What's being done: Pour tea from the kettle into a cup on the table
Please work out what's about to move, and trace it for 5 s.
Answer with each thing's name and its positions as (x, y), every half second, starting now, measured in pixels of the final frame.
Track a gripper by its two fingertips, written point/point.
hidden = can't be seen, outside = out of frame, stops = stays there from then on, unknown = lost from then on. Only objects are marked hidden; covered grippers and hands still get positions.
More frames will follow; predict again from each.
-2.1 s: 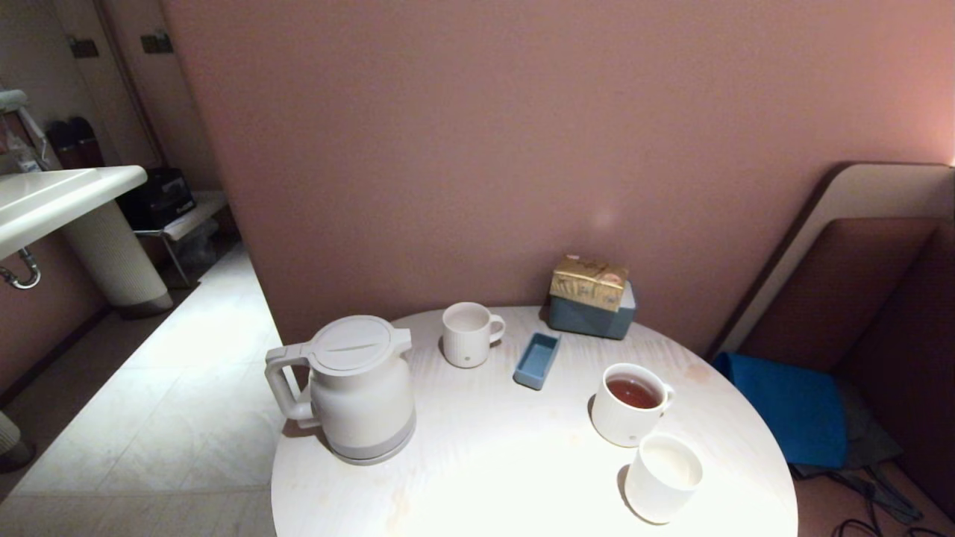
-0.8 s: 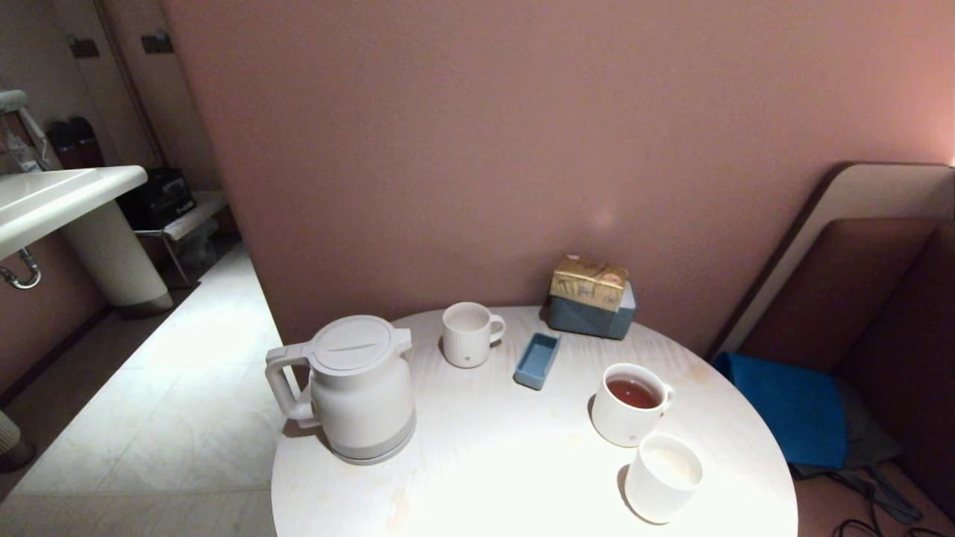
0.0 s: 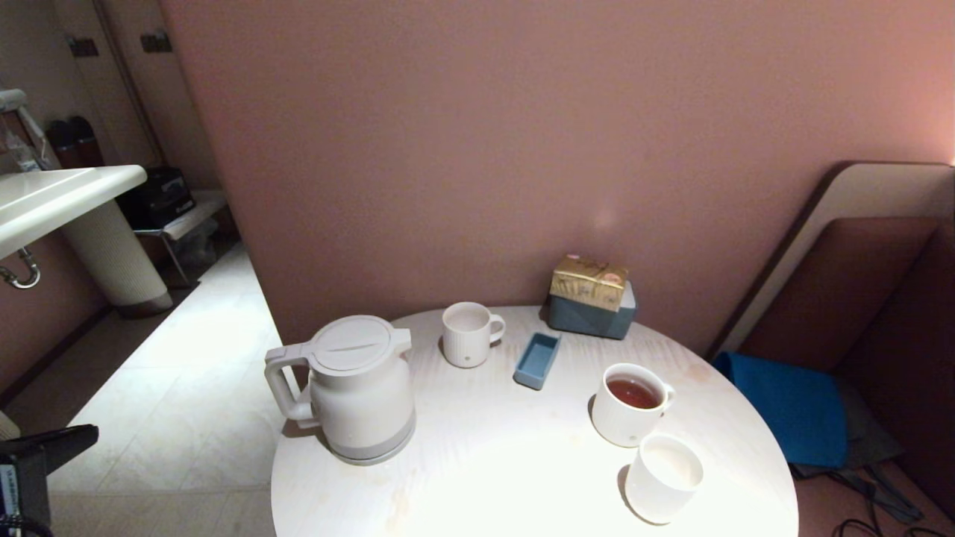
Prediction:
black robot gripper: (98, 434)/(93, 428) (173, 459)/(132, 449) (243, 425)/(190, 413) (285, 411)/(228, 390) (300, 398)/(251, 379) (304, 393)/(263, 371) (307, 388)/(273, 369) (309, 384)/(283, 369) (312, 379)/(293, 370) stops

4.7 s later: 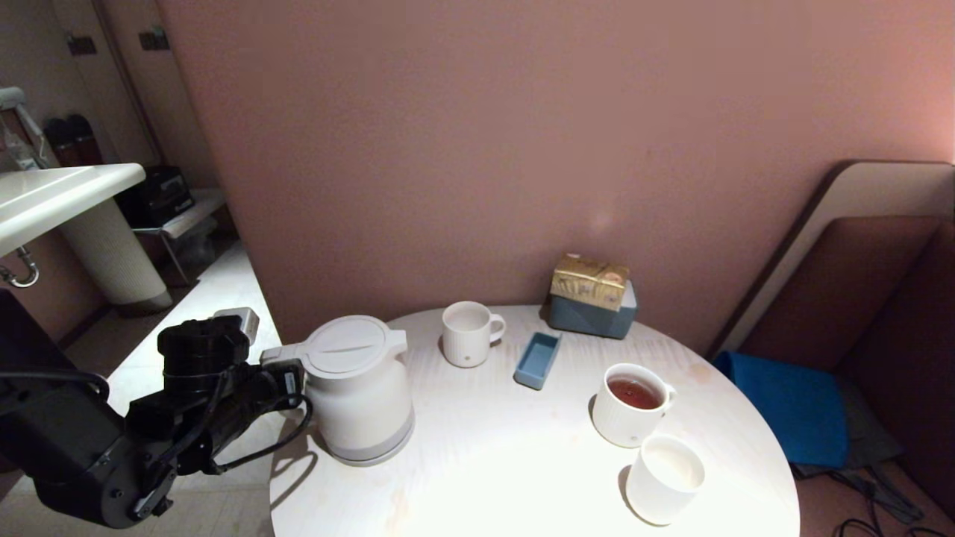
white electric kettle: (354, 388) (355, 386) (359, 363) (387, 330) (435, 305) (489, 299) (519, 308) (536, 323) (547, 347) (550, 379) (576, 373)
black robot gripper: (306, 377)/(293, 370) (307, 373)/(294, 366) (309, 343)/(297, 336) (335, 303)/(322, 297) (383, 268)/(368, 264) (448, 257)/(431, 252) (490, 266)/(473, 259) (517, 281)/(501, 273) (535, 303)/(520, 294) (543, 332)/(529, 322) (571, 327)/(556, 317)

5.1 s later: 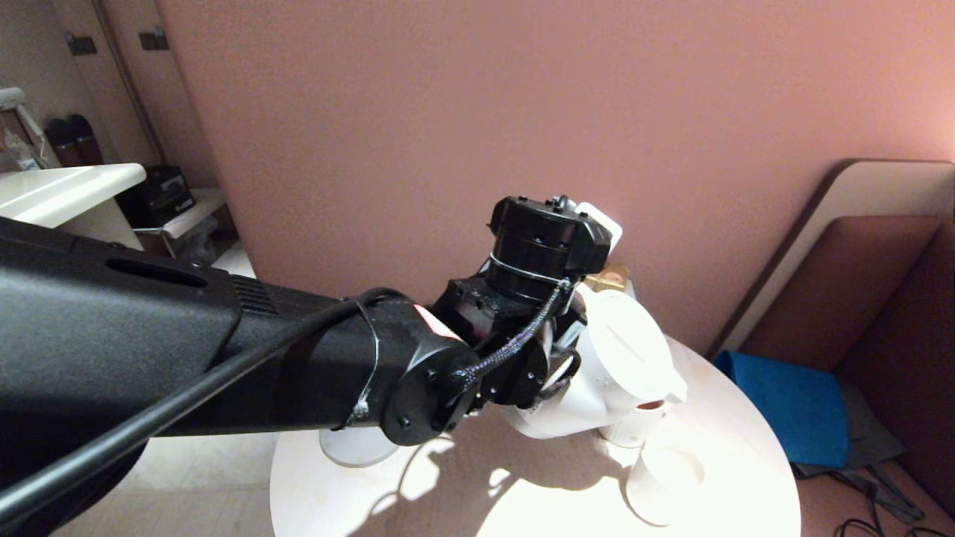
white electric kettle: (588, 362) (598, 379) (600, 384) (600, 387) (600, 389) (603, 381) (607, 373) (609, 366) (611, 364) (613, 361) (612, 354)
black robot gripper: (582, 318)/(567, 307) (601, 331)/(586, 321) (609, 336)/(594, 326) (615, 339)/(600, 329) (621, 342)/(606, 331) (626, 334)/(611, 323) (632, 326)/(617, 315) (638, 320)/(623, 309) (644, 318)/(629, 307) (650, 316)/(635, 304) (652, 310)/(637, 298)

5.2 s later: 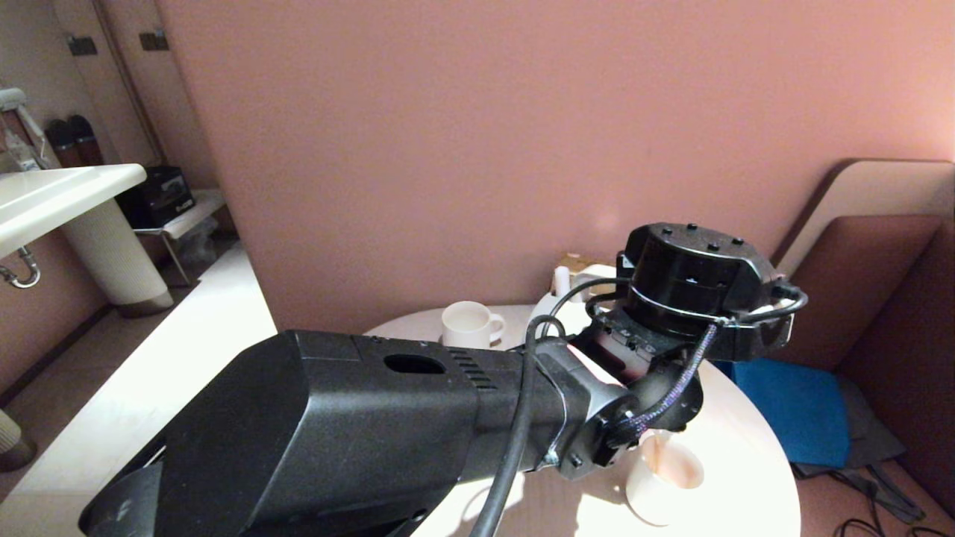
black robot gripper: (652, 307)/(637, 295) (652, 306)/(637, 294) (653, 304)/(638, 292) (661, 303)/(646, 291) (670, 306)/(656, 294) (677, 309)/(662, 297) (681, 314)/(666, 302) (678, 319)/(663, 307) (676, 322)/(661, 310) stops

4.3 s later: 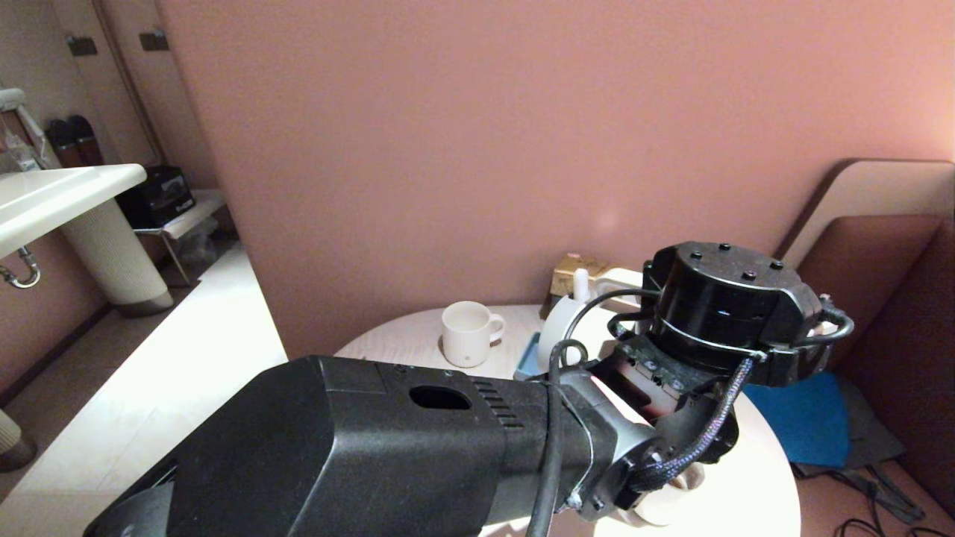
white electric kettle: (627, 361) (624, 363) (622, 364) (612, 359) (586, 340) (561, 321) (503, 325) (440, 342) (378, 364) (363, 379) (357, 382)
black robot gripper: (676, 322)/(661, 310) (674, 324)/(659, 312) (672, 326)/(657, 314) (656, 320)/(641, 309) (613, 302)/(598, 292) (571, 284)/(556, 274) (490, 290)/(473, 283) (404, 314)/(388, 309) (337, 344)/(322, 339) (320, 374)/(305, 368) (310, 396)/(295, 388)

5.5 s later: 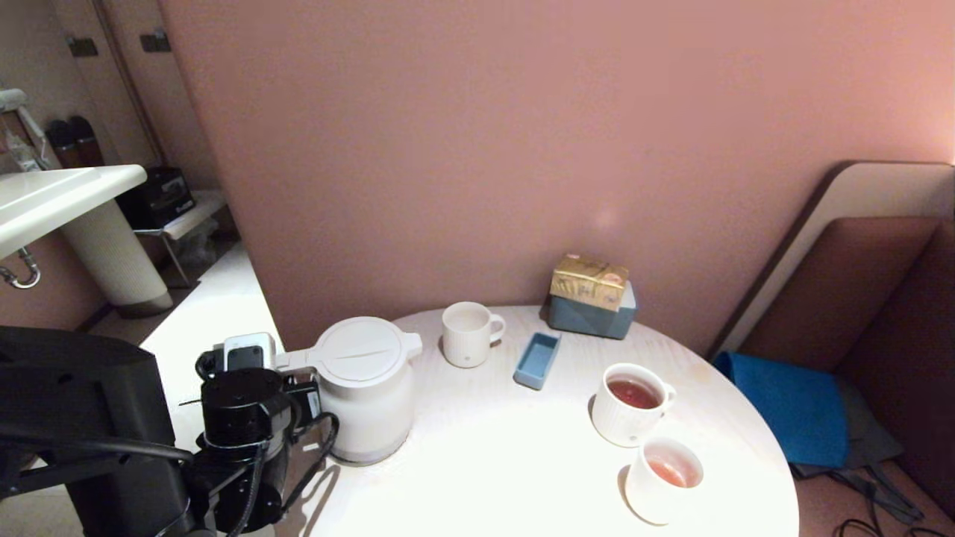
black robot gripper: (312, 385)/(297, 379) (306, 383)/(291, 377) (306, 389)/(285, 381) (307, 393)/(270, 381) (298, 397)/(253, 388) (288, 402)/(239, 399) (201, 430)/(154, 430) outside outside outside outside

